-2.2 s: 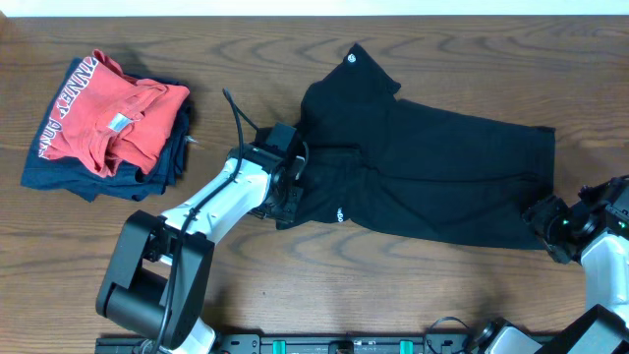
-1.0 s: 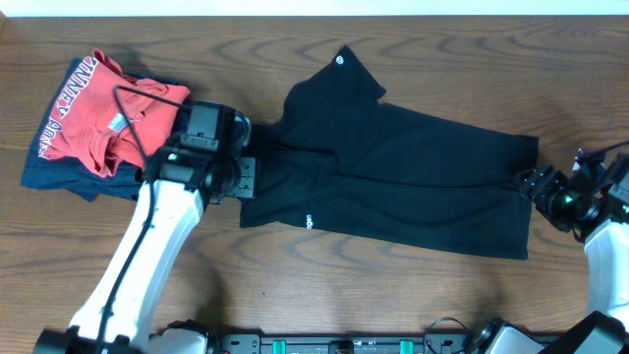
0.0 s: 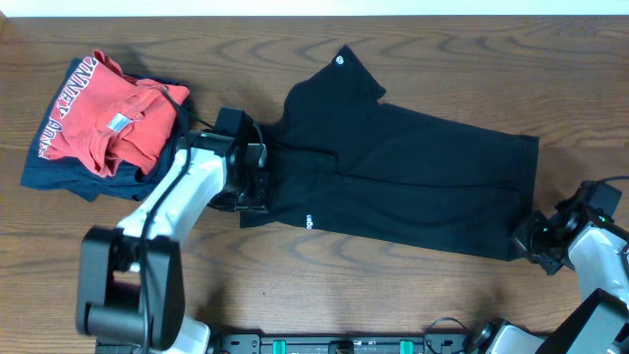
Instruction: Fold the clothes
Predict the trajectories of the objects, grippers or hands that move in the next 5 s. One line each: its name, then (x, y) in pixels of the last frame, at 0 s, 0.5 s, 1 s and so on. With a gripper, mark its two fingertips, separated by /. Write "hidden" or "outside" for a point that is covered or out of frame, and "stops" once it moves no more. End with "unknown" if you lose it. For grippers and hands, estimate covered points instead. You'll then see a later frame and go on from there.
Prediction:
black polo shirt: (387, 174) (388, 177) (393, 183) (393, 183) (399, 187) (399, 187) (399, 187) (399, 187) (398, 188) (383, 194) (371, 199)
robot's left gripper: (245, 205)/(267, 206) (253, 214)/(265, 214) (248, 221)/(265, 222) (248, 221)/(264, 221) (249, 209)/(266, 209) (266, 226)/(266, 226) (254, 255)/(255, 255) (257, 191)/(263, 191) (266, 230)/(267, 230) (237, 263)/(238, 262) (240, 166)/(253, 166)
robot's right gripper: (517, 243)/(518, 243) (532, 264)/(532, 264) (532, 244)/(546, 259) (511, 265)/(511, 265) (533, 264)/(542, 278) (538, 218)/(550, 236) (534, 212)/(546, 229) (534, 210)/(547, 228) (534, 210)/(547, 228) (538, 193)/(553, 213) (532, 150)/(553, 169)

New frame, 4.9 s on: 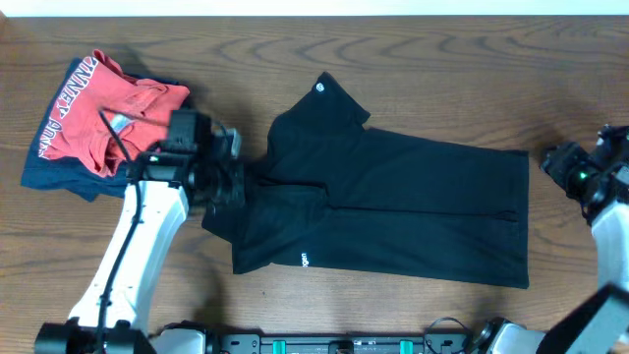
black polo shirt: (371, 199) (371, 199) (371, 199) (371, 199) (371, 199) (371, 199) (371, 199) (370, 208) (360, 225) stops
robot's left gripper: (239, 187)/(251, 185) (285, 93)/(298, 96) (312, 78)/(332, 85) (322, 92)/(323, 92) (319, 84)/(320, 84) (313, 91)/(314, 91) (296, 90)/(297, 91) (278, 135)/(279, 135) (259, 189)/(260, 189) (246, 214)/(262, 218) (254, 201)/(269, 204)
robot's right gripper: (542, 148)/(562, 166) (521, 161)/(540, 181) (516, 169)/(536, 189) (518, 166)/(538, 185) (524, 151)/(547, 167) (514, 150)/(526, 157) (517, 152)/(517, 152) (539, 176)/(539, 176) (541, 220)/(541, 220) (533, 209)/(553, 233) (514, 230)/(539, 259)

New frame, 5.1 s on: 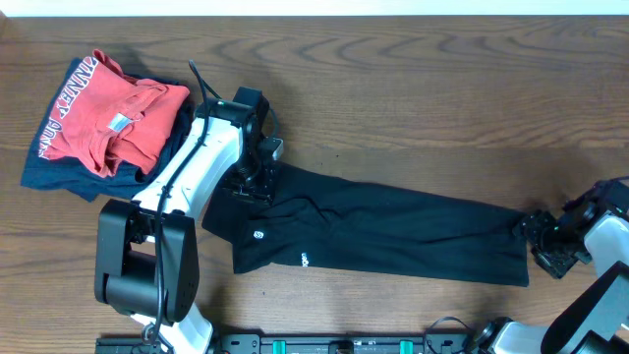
black polo shirt: (359, 227) (359, 227) (371, 224) (374, 222) (360, 222) (360, 222) (360, 222) (360, 222) (362, 223) stops
robot's left gripper: (254, 200)/(269, 203) (254, 200)/(270, 203) (258, 191)/(270, 193) (251, 174)/(269, 179) (250, 174)/(270, 180) (239, 187)/(267, 193) (230, 203)/(258, 204) (228, 195)/(257, 195) (241, 206)/(280, 206) (283, 216)/(316, 214) (297, 223)/(324, 219)
robot's right gripper: (513, 233)/(536, 259) (511, 246)/(511, 246) (561, 215)/(561, 215) (474, 192)/(474, 192) (382, 206)/(397, 207) (421, 196)/(421, 196) (412, 216)/(412, 216) (372, 232)/(372, 232) (398, 208)/(402, 208) (402, 208)/(404, 207) (399, 224)/(399, 224)

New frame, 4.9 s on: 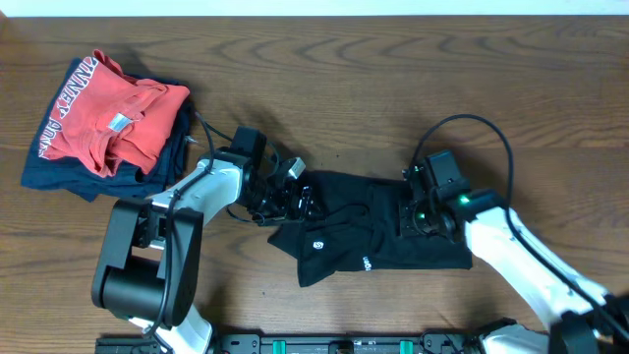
black polo shirt: (367, 224) (368, 224) (373, 224) (336, 223) (335, 215) (345, 213) (353, 218) stops
robot's left gripper: (295, 222)/(325, 218) (300, 221)/(325, 217) (323, 226)/(324, 226) (275, 231)/(276, 231) (294, 202)/(295, 202) (337, 198)/(349, 203) (347, 223)/(364, 231) (292, 175)/(306, 179) (279, 166)/(291, 167) (288, 176)/(300, 177) (297, 180)/(305, 181)
robot's right gripper: (400, 221)/(400, 221) (395, 226)/(395, 226) (395, 225)/(395, 225) (413, 217)/(413, 217) (414, 212)/(414, 212) (406, 214)/(406, 214) (412, 213)/(420, 214) (360, 196)/(365, 193) (352, 224)/(355, 223) (395, 216)/(402, 215) (347, 191)/(351, 188)

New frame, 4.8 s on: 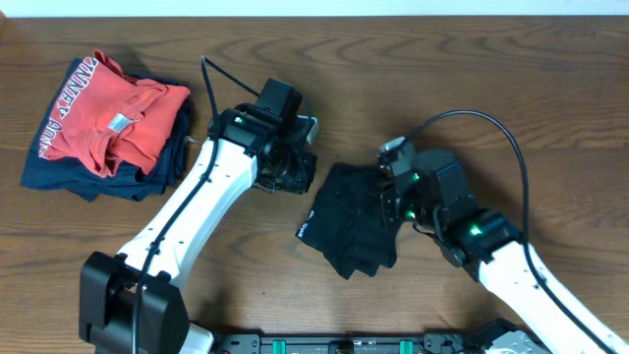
black polo shirt: (352, 218) (354, 219) (356, 219) (358, 219) (361, 218) (362, 218) (362, 218) (360, 215) (359, 209) stops
robot's left gripper: (300, 181)/(308, 183) (294, 179)/(303, 181) (291, 179)/(306, 181) (291, 179)/(305, 181) (294, 180)/(307, 182) (307, 196)/(317, 198) (321, 222)/(322, 222) (316, 200)/(317, 200) (314, 167)/(326, 167) (291, 213)/(330, 207) (329, 217)/(360, 201)
robot's right gripper: (364, 188)/(371, 185) (401, 224)/(401, 224) (381, 180)/(387, 178) (386, 211)/(386, 211) (402, 183)/(410, 182) (382, 222)/(382, 222) (384, 229)/(384, 229) (390, 194)/(392, 194) (381, 194)/(384, 194) (382, 208)/(382, 208) (380, 207)/(380, 207)

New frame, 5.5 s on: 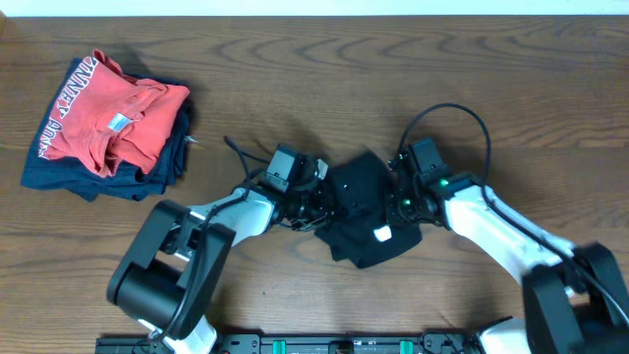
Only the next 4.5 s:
black polo shirt: (366, 209) (221, 106) (143, 84) (116, 110) stops
robot's left gripper: (342, 216)/(344, 216) (222, 106)/(223, 104) (97, 124)/(108, 104) (68, 161)/(92, 121) (142, 104)/(208, 118) (100, 250)/(181, 259) stops
robot's right gripper: (386, 212)/(386, 212) (402, 189)/(402, 189) (403, 190)/(403, 190) (405, 192)/(405, 192) (443, 165)/(450, 163) (490, 232)/(557, 209) (487, 241)/(553, 219) (494, 236)/(561, 220) (470, 212)/(533, 204) (438, 205)/(491, 191)

